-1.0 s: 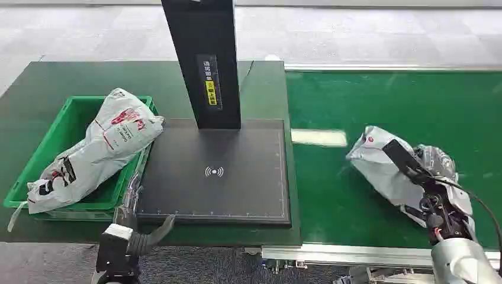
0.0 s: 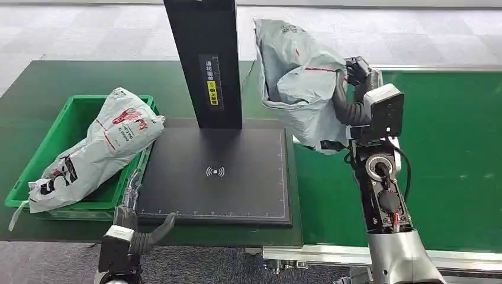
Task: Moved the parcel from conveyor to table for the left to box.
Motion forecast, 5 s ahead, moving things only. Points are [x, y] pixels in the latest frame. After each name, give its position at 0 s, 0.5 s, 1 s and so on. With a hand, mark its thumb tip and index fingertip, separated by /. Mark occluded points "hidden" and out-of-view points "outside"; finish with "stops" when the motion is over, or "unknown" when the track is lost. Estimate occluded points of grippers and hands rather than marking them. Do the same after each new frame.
pale grey plastic parcel with red and black print: [306, 86] [230, 146] [208, 171] [218, 176] [220, 179] [220, 179] [219, 177] [215, 173] [211, 168] [182, 158] [115, 140]
left robot hand: [173, 214]/[138, 170] [172, 215]/[136, 171] [168, 214]/[131, 171] [157, 215]/[116, 174] [152, 216]/[106, 173] [187, 209]/[157, 160] [219, 199]/[206, 150] [213, 192]/[201, 153] [206, 185]/[195, 155] [202, 180]/[192, 157] outside
right robot hand: [340, 71]/[344, 64] [250, 122]/[254, 112] [218, 145]/[226, 131] [241, 144]/[254, 110] [287, 163]/[314, 116] [312, 175]/[346, 130] [317, 173]/[351, 133] [323, 174]/[358, 134] [328, 175]/[365, 136] [333, 177]/[370, 139] [335, 180]/[372, 145]

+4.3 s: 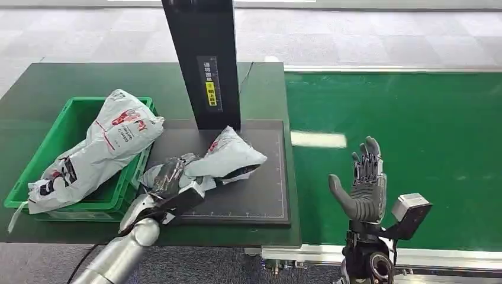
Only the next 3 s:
pale grey plastic parcel with red and black print: [209, 166] [142, 147] [75, 128] [8, 110] [39, 124] [66, 137] [74, 141]
left robot hand: [202, 180]/[192, 157] outside outside outside outside [44, 128]/[26, 103] [67, 129]/[18, 80]
right robot hand: [332, 176]/[369, 137] [334, 179]/[371, 143] [337, 183]/[374, 148] [340, 186]/[376, 153] [338, 182]/[375, 149] stops

